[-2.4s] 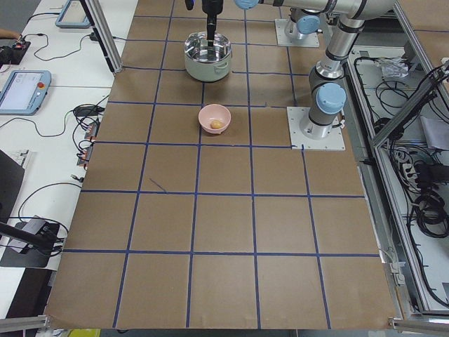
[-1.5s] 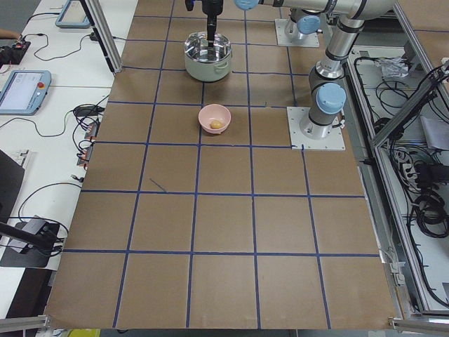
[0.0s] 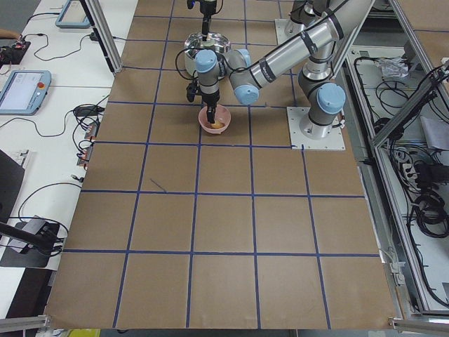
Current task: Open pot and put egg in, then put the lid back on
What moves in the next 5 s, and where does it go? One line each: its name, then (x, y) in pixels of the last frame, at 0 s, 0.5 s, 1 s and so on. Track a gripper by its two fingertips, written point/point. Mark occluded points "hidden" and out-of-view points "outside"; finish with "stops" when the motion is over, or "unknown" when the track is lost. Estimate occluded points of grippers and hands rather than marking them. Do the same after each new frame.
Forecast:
glass pot lid: (208, 45) (209, 36) (209, 27) (211, 18) (215, 10) (218, 1) (219, 0) hidden hidden hidden hidden
brown egg: (217, 124) (217, 124) (217, 124) (217, 124) (217, 124) (217, 124) (213, 116) (210, 99) (208, 76) (207, 53) (208, 52)
robot's left gripper: (213, 122)/(215, 108) (213, 128)/(215, 113) (214, 129)/(215, 114) (215, 129)/(217, 115) (217, 128)/(218, 119) (217, 127)/(218, 120) (213, 124)/(214, 116) (207, 101)/(207, 94) (201, 64)/(201, 58) (202, 49)/(203, 43) (208, 58)/(209, 53)
robot's right gripper: (205, 41)/(208, 33) (206, 43)/(207, 38) (206, 34)/(207, 29) (212, 5)/(212, 0) outside outside outside outside stops

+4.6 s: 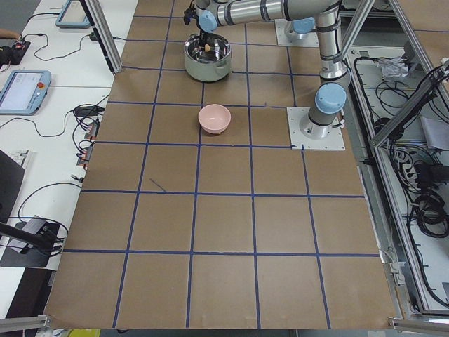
glass pot lid: hidden hidden hidden hidden (214, 13) (213, 23) (211, 33) (210, 43) stops
brown egg: (206, 48) (208, 53) (209, 57) stops
robot's left gripper: (204, 52)/(205, 46) (208, 59)/(210, 53) (205, 53)/(209, 43) (212, 40)/(214, 28) (211, 46)/(214, 33) (207, 52)/(212, 38) stops
robot's right gripper: outside outside outside outside (213, 6)/(213, 1) (210, 23)/(211, 18) (209, 35)/(210, 31) (209, 39)/(210, 34) stops

